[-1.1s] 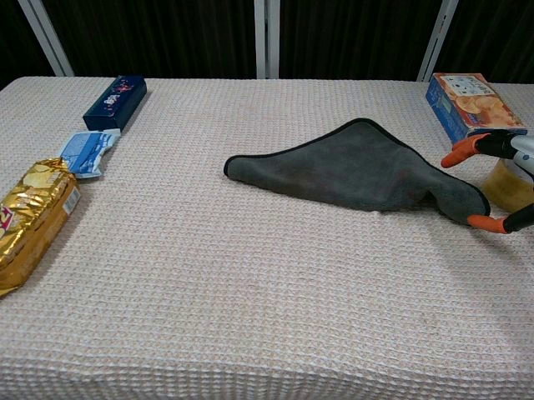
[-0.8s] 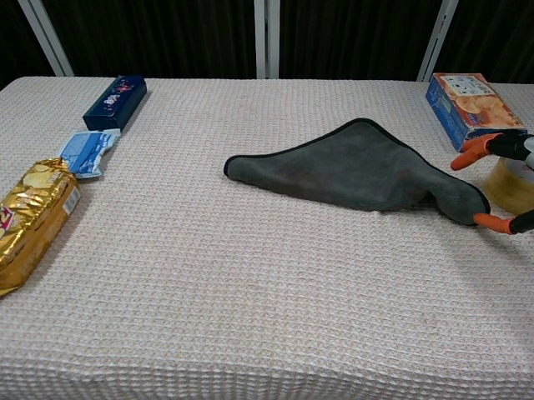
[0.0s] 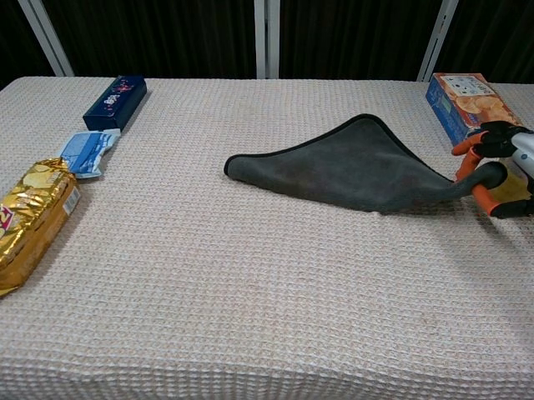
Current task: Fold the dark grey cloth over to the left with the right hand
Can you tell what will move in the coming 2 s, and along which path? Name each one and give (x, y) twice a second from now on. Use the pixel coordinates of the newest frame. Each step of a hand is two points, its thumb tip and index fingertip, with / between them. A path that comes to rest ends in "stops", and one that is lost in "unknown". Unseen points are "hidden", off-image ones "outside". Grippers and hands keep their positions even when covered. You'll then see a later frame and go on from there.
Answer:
dark grey cloth: (362, 168) (367, 161) (330, 156) (312, 168) (312, 170)
right robot hand: (475, 188)/(458, 177) (481, 118)/(461, 112) (310, 112)/(296, 119) (268, 154)/(257, 163) (275, 157)/(219, 87)

